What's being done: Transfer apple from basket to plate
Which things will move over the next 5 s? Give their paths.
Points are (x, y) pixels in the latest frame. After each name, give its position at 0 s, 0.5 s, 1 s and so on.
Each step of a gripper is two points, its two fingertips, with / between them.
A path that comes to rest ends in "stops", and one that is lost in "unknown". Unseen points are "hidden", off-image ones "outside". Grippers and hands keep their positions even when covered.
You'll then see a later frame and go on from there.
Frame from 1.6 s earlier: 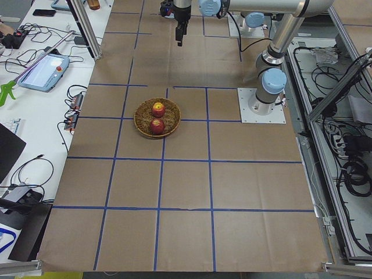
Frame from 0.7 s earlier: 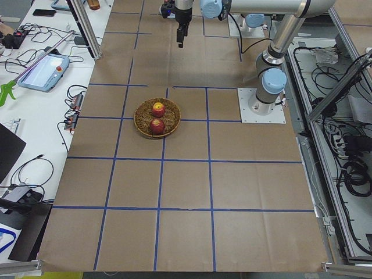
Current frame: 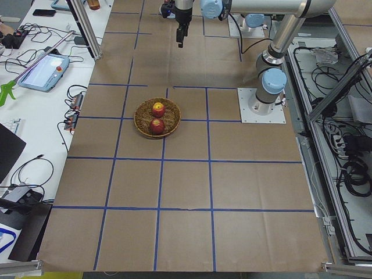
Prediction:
red and yellow apple: (158, 109) (158, 109) (158, 109) (158, 109) (158, 109) (158, 109) (157, 99) (156, 80) (161, 60) (165, 56) (168, 53)
robot's left gripper: (181, 48)/(185, 37) (178, 51)/(183, 41) (169, 77)/(176, 66) (160, 103)/(166, 92) (155, 114)/(161, 102) (156, 115)/(161, 106) (155, 112)/(158, 106) (152, 85)/(156, 79) (160, 62)/(162, 56) (165, 54)/(166, 49) (167, 57)/(168, 52)

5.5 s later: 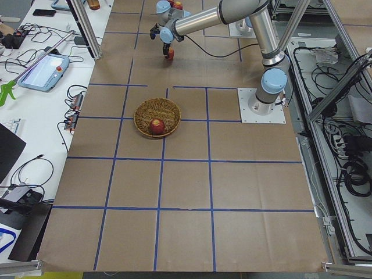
red and yellow apple: (169, 53) (169, 53) (169, 53) (169, 53) (169, 53) (169, 53) (169, 53) (169, 53) (169, 53) (166, 40) (165, 32)
robot's left gripper: (167, 58)/(169, 53) (164, 53)/(166, 45) (166, 49)/(168, 39) (173, 52)/(176, 41) (174, 52)/(176, 41) (174, 52)/(176, 41) (174, 53)/(176, 41) (173, 54)/(175, 43) stops
robot's right gripper: outside outside outside (175, 0)/outside (170, 23)/(170, 15) (166, 40)/(167, 31) (166, 51)/(166, 42) (167, 57)/(168, 48) (168, 57)/(168, 51) (165, 48)/(165, 42) (164, 22)/(164, 17)

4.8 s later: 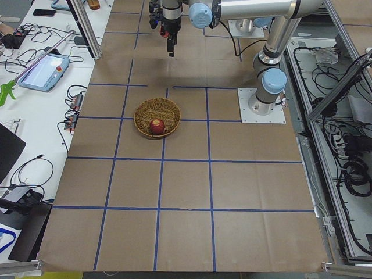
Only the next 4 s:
robot's right gripper: (164, 36)/(164, 31) (164, 11)/(165, 6) outside (171, 1)/outside (171, 3)/outside outside outside outside outside

